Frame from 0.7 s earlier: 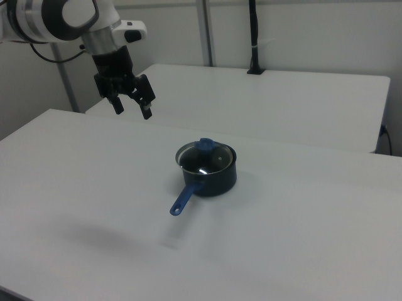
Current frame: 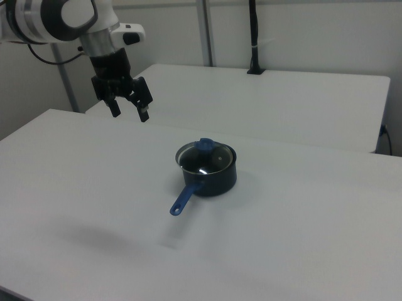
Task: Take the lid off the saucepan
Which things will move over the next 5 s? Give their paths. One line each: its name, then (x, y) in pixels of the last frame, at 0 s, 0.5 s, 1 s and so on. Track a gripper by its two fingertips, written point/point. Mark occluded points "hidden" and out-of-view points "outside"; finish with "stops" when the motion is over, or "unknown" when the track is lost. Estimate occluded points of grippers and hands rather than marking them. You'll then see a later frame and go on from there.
glass lid with blue knob: (204, 157) (204, 157) (204, 157) (205, 157) (205, 157) (206, 157) (204, 147) (180, 146) (148, 160) (124, 198) (118, 219)
robot gripper: (116, 116)/(144, 120) (129, 119)/(158, 123) (142, 122)/(172, 125) (160, 129)/(185, 133) (179, 139)/(198, 143) (199, 148)/(211, 153) (201, 139)/(212, 144) (176, 136)/(188, 141) (142, 149)/(156, 152) (118, 187)/(132, 190) (112, 203)/(129, 206)

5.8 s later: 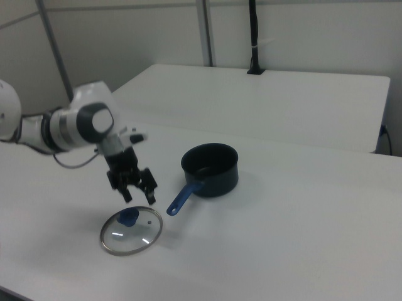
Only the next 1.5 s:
robot gripper: (128, 201)/(151, 203) (122, 171)/(147, 175) (116, 141)/(143, 146) (110, 113)/(139, 120)

